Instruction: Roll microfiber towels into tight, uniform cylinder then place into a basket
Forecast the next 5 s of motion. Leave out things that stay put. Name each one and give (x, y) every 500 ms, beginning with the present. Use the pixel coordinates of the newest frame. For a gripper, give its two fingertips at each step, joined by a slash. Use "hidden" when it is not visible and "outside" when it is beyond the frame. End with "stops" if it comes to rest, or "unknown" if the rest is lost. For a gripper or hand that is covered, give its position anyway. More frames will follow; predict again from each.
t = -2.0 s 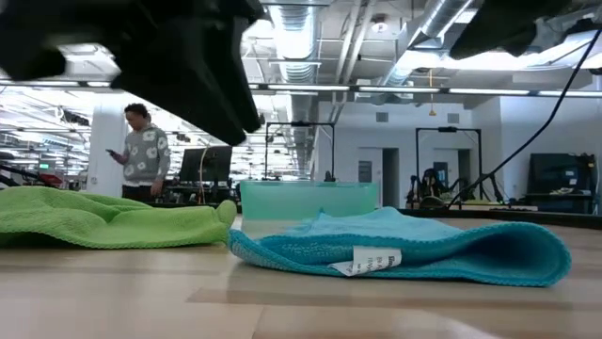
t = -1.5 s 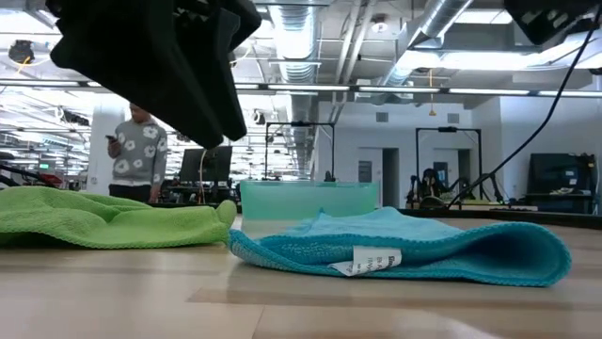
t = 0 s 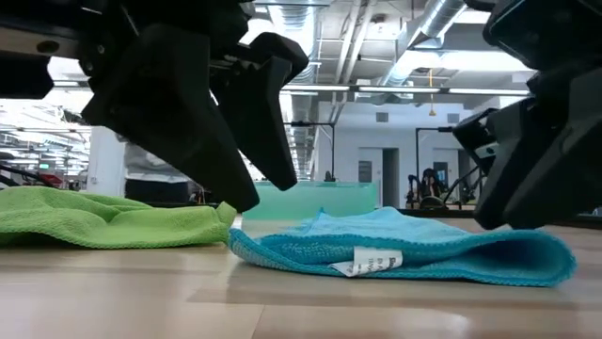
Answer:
blue microfiber towel: (404, 249) (409, 251) (410, 251) (410, 251) (410, 251) (410, 251) (410, 251) (410, 251) (399, 247) (410, 247) (412, 230)
robot's left gripper: (290, 188)/(253, 207) (306, 192)/(278, 208) (307, 191)/(279, 208) (298, 126)/(261, 144) (280, 158)/(238, 176) (302, 206)/(254, 230) (307, 234)/(262, 261) (304, 245)/(262, 268) (301, 247)/(278, 259) (295, 249)/(294, 250) (303, 217)/(303, 217)
robot's right gripper: (513, 230)/(480, 228) (550, 268)/(513, 265) (524, 200)/(491, 208) outside outside/(580, 5) (553, 158)/(507, 160) outside/(499, 234) outside/(498, 261) (551, 288)/(493, 272) (565, 291)/(561, 290) (585, 246)/(580, 246)

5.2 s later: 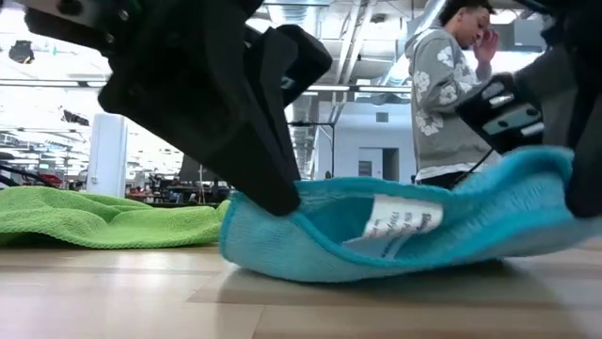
blue microfiber towel: (412, 224) (414, 160) (418, 161) (422, 168) (418, 197) (415, 205) (417, 215) (419, 223) stops
robot's left gripper: (294, 210)/(294, 210) (281, 105)/(280, 105) outside (325, 46)/(325, 46) (345, 118)/(345, 118) (346, 140)/(346, 140) (331, 142)/(330, 149) (333, 166)/(330, 172) (325, 171)/(318, 178) (379, 148)/(378, 157) (455, 193)/(460, 203)
robot's right gripper: (586, 214)/(570, 215) outside outside (519, 110)/(518, 110) (490, 173)/(490, 173) (482, 194)/(482, 193) (469, 200)/(469, 199) (467, 202)/(462, 192) (476, 150)/(468, 135) (485, 104)/(485, 102) (471, 163)/(465, 165)

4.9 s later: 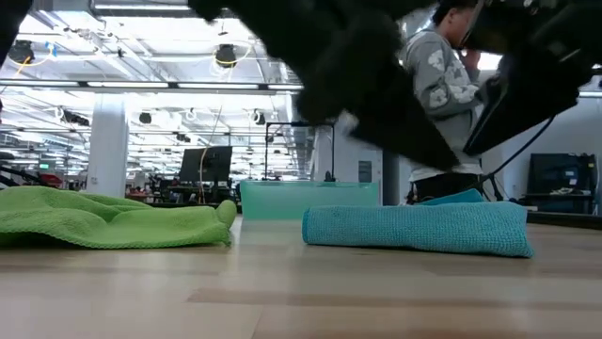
blue microfiber towel: (419, 225) (422, 225) (432, 226) (434, 226) (434, 227) (435, 231) (429, 229) (423, 228) (398, 224) (385, 225) (389, 227)
robot's left gripper: (454, 169)/(459, 176) (464, 204)/(471, 215) (503, 163)/(515, 170) (508, 145)/(522, 145) (503, 223)/(517, 232) (519, 232)/(533, 240) (497, 230)/(508, 242) (499, 219)/(507, 234) (454, 199)/(458, 215) (399, 163)/(401, 177) (330, 200)/(330, 214)
robot's right gripper: (474, 158)/(467, 159) (475, 207)/(472, 206) (464, 211)/(464, 211) (463, 212)/(464, 211) (467, 214)/(468, 214) (464, 214)/(466, 215) (463, 214)/(465, 213) (474, 210)/(474, 210) (465, 191)/(464, 194) (443, 185)/(437, 190) (416, 238)/(411, 239)

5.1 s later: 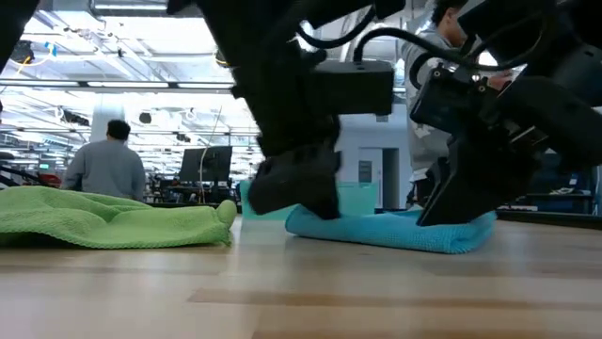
blue microfiber towel: (390, 227) (391, 229) (398, 230) (400, 230) (400, 230) (404, 229) (415, 227) (442, 227) (484, 228) stops
robot's left gripper: (338, 210)/(339, 223) (345, 226)/(345, 237) (352, 164)/(354, 175) (345, 172)/(348, 182) (346, 172)/(349, 182) (346, 176)/(349, 186) (346, 178)/(349, 188) (345, 180)/(349, 190) (344, 180)/(347, 190) (344, 180)/(347, 190) (341, 191)/(343, 200)
robot's right gripper: (424, 247)/(418, 248) (467, 240)/(457, 240) (467, 163)/(455, 170) (434, 200)/(426, 203) (436, 204)/(428, 206) (440, 217)/(433, 217) (464, 248)/(459, 245) (491, 251)/(485, 248) (530, 240)/(523, 236) (522, 235)/(515, 232) (506, 207)/(500, 205)

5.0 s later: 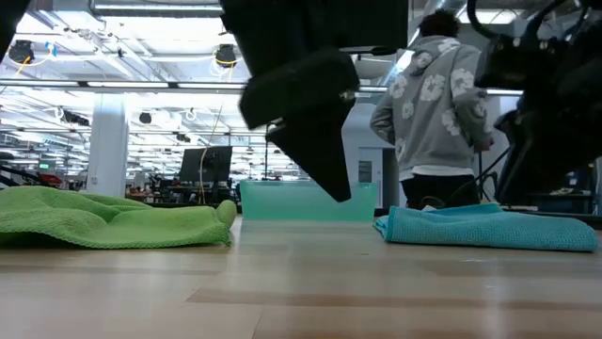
robot's left gripper: (341, 191)/(343, 200) (341, 191)/(343, 201) (343, 192)/(346, 208) (428, 181)/(433, 205) (431, 180)/(443, 195) (408, 224)/(418, 242) (421, 199)/(432, 220) (436, 124)/(447, 146) (421, 117)/(425, 143) (425, 153)/(422, 177) (390, 184)/(382, 210)
robot's right gripper: (506, 207)/(500, 205) (513, 197)/(505, 195) outside/(587, 140) outside outside outside outside outside outside/(597, 142) outside/(591, 115) (591, 157)/(568, 156)

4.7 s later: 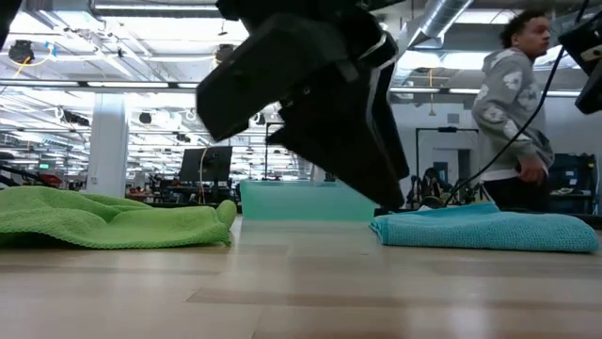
robot's left gripper: (406, 177)/(399, 204) (388, 185)/(381, 211) (386, 185)/(379, 211) (385, 186)/(380, 211) (388, 185)/(385, 209) (387, 185)/(386, 208) (386, 185)/(387, 208) (383, 186)/(383, 209) stops
robot's right gripper: outside/(588, 116) (563, 157)/(546, 156) (573, 165)/(554, 168) (570, 126)/(546, 134) (567, 93)/(538, 102) (568, 93)/(540, 103) (579, 89)/(533, 105) (581, 89)/(532, 106) (559, 123)/(519, 132) (519, 168)/(492, 164) outside/(547, 128)

